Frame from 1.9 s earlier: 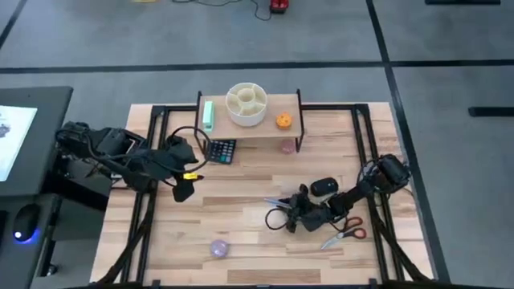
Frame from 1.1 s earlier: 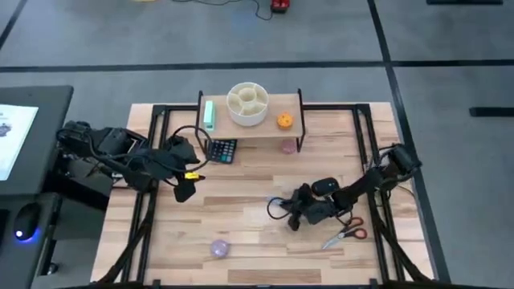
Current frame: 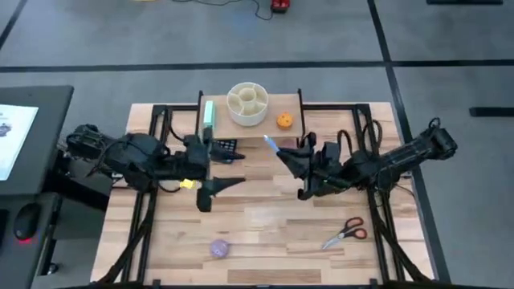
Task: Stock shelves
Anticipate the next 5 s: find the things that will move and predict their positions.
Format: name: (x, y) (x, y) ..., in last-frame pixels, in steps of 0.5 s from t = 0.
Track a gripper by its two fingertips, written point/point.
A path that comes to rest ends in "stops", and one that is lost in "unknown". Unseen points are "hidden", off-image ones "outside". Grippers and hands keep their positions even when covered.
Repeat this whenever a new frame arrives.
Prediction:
light blue pen: (277, 149) (275, 149) (275, 149) (273, 149) (267, 147) (252, 122) (241, 106) hidden hidden hidden (239, 109)
left gripper: (246, 179)/(246, 157) (267, 161)/(264, 137) (276, 160)/(276, 139) (276, 149)/(277, 143) (271, 144)/(271, 140) (256, 118)/(255, 114) (244, 98)/(244, 95) (242, 95)/(243, 91) (244, 98)/(243, 93) (242, 96)/(238, 89) (240, 94)/(234, 84)
right gripper: (276, 153)/(279, 149) (274, 152)/(276, 147) (274, 153)/(276, 149) (274, 154)/(276, 149) (270, 159)/(272, 149) (295, 142)/(300, 127) (304, 137)/(310, 120) (302, 138)/(309, 121) (302, 138)/(308, 122) (303, 139)/(309, 126) (304, 141)/(309, 129)

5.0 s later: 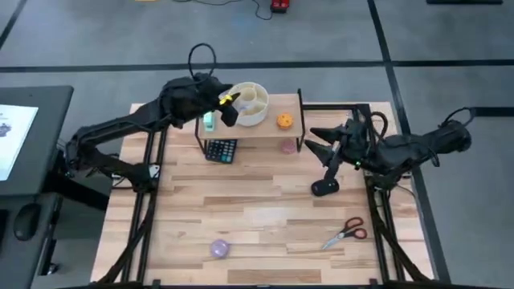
red and black scissors: (346, 233) (346, 233) (346, 233) (346, 233) hidden hidden hidden (278, 219) stops
left gripper: (240, 94)/(234, 84) (242, 123)/(237, 112) (243, 149)/(239, 136) (242, 155)/(239, 142) (242, 156)/(239, 143) (242, 156)/(239, 144) (243, 156)/(239, 144) (241, 157)/(238, 144) (240, 158)/(238, 144) stops
right gripper: (304, 141)/(309, 129) (324, 185)/(328, 171) (336, 229)/(338, 215) (347, 239)/(344, 223) (348, 237)/(345, 227) (336, 233)/(334, 226) (312, 224)/(309, 218) (291, 217)/(285, 208) (288, 212)/(280, 202) (287, 206)/(277, 202) (288, 208)/(278, 206)

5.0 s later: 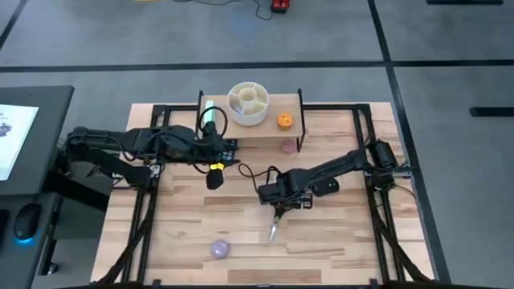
red and black scissors: (278, 218) (279, 216) (279, 216) (282, 217) (285, 217) (286, 213) (289, 215) (289, 215) (289, 215) (282, 195) (276, 174)
right gripper: (288, 208)/(278, 206) (289, 206)/(279, 203) (289, 210)/(279, 207) (289, 209)/(280, 207) (288, 207)/(280, 206) (287, 206)/(280, 206) (288, 206)/(281, 209) (289, 207)/(282, 210) (288, 208)/(282, 210) (280, 188)/(276, 188) (272, 169)/(271, 166)

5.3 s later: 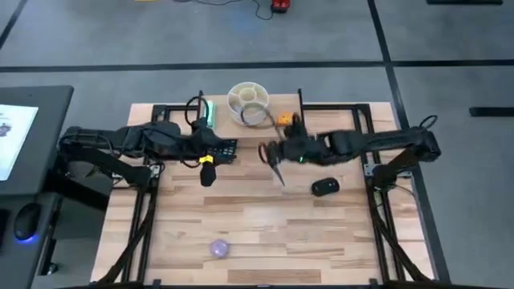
red and black scissors: (271, 162) (259, 88) (241, 80) (240, 83) (239, 87) (239, 89) stops
right gripper: (267, 157)/(267, 153) (258, 83)/(259, 77) (240, 73)/(241, 67) (240, 77)/(241, 71) (239, 82)/(240, 75) (253, 94)/(254, 85) (266, 107)/(269, 94) (293, 174)/(291, 162) (315, 202)/(311, 189) (326, 198)/(319, 184) (329, 193)/(320, 180)

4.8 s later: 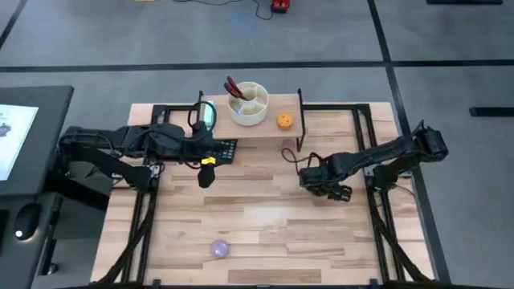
black wireless mouse: (324, 187) (324, 186) (326, 183) (328, 181) (329, 180) (329, 178) (320, 180) (310, 181) (271, 175) (246, 164) (243, 163)
left gripper: (228, 159)/(227, 146) (227, 162)/(226, 149) (228, 164)/(226, 150) (229, 164)/(227, 150) (230, 164)/(228, 151) (231, 164)/(230, 151) (226, 166)/(224, 153) (220, 168)/(218, 155) (213, 169)/(212, 156) (218, 170)/(215, 157) (220, 170)/(217, 157)
right gripper: (328, 193)/(320, 181) (331, 192)/(319, 179) (335, 188)/(319, 180) (337, 184)/(320, 179) (337, 181)/(320, 178) (337, 179)/(320, 177) (328, 181)/(311, 179) (318, 182)/(302, 181) (279, 175)/(263, 174) (254, 164)/(238, 163) (251, 163)/(235, 162)

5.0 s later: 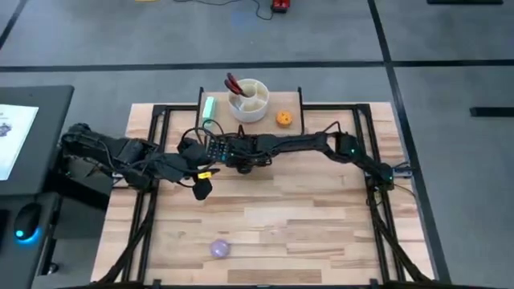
black wireless mouse: (243, 163) (243, 162) (243, 160) (243, 158) (243, 152) stops
left gripper: (220, 170)/(217, 157) (220, 170)/(217, 157) (220, 170)/(217, 157) (220, 170)/(217, 157) (220, 171)/(217, 158) (220, 173)/(217, 160) (219, 184)/(218, 172) stops
right gripper: (251, 163)/(235, 162) (251, 162)/(236, 163) (251, 159)/(236, 164) (251, 158)/(236, 163) (251, 156)/(237, 161) (253, 174)/(240, 177) (243, 217)/(230, 226) (231, 239)/(220, 251) (228, 242)/(218, 254) stops

